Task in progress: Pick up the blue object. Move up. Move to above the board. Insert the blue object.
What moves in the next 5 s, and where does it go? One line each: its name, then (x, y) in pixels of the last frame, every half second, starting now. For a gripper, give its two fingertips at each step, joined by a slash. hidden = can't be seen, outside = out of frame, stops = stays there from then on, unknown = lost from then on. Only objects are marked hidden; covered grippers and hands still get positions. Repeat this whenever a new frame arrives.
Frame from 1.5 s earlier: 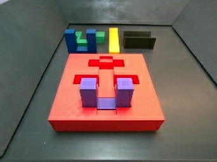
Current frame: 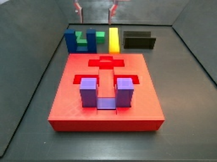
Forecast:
blue U-shaped block: (81, 43) (81, 43) (81, 43) (81, 43) (80, 43) (80, 42) (79, 42) (80, 42) (81, 40) (76, 10) hidden
gripper: (109, 22)/(83, 21) (107, 28)/(82, 27) (104, 34)/(79, 33) (102, 41)/(78, 39) (102, 40)/(78, 39) (96, 40)/(85, 39) (96, 39)/(85, 39) (97, 39)/(86, 38) (97, 36)/(86, 36) (95, 6)/(82, 5) outside

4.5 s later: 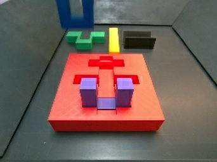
blue U-shaped block: (76, 10) hidden hidden hidden (102, 3) (117, 31) (115, 41) (111, 45) (105, 44) (106, 46) (107, 49)
gripper: (95, 6)/(82, 5) outside outside outside outside (139, 22)/(124, 22) (136, 35)/(122, 35) (132, 38)/(117, 38) (126, 38)/(112, 38) (126, 41)/(112, 40) (128, 46)/(114, 45)

